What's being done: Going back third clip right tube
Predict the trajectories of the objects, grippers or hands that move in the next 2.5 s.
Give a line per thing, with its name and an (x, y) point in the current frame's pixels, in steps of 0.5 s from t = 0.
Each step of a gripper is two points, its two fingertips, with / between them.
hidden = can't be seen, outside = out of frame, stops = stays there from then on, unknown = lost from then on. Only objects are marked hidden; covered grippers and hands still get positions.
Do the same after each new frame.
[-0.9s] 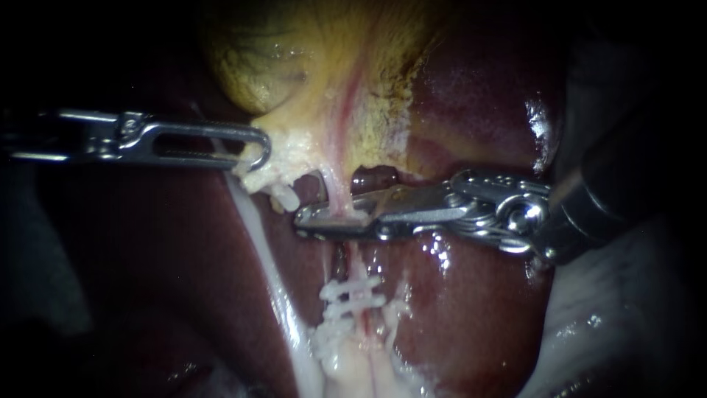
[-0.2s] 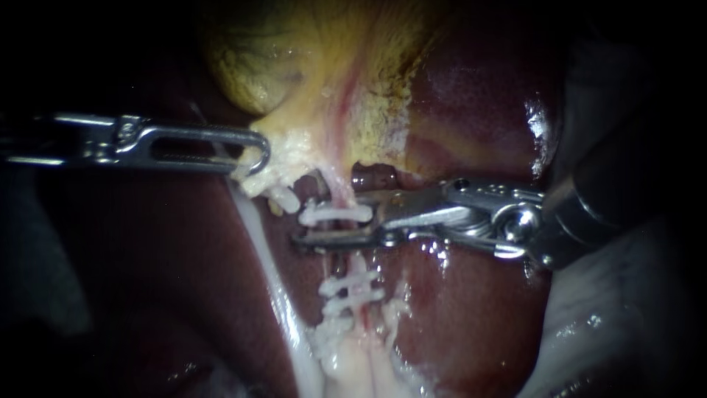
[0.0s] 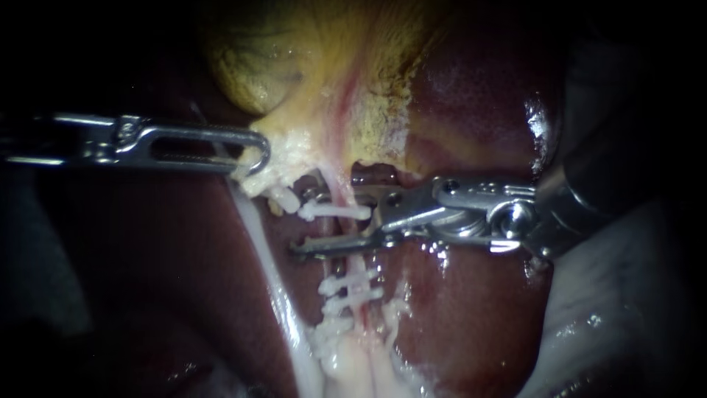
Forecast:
left gripper: (270, 148)/(265, 158) (268, 148)/(264, 158) (267, 149)/(263, 159) (267, 149)/(263, 159) (268, 149)/(264, 159) (305, 165)/(300, 175)
right gripper: (306, 196)/(291, 252) (320, 188)/(313, 248) (361, 197)/(361, 261) (399, 184)/(403, 254) (421, 172)/(424, 244) (431, 170)/(435, 240)

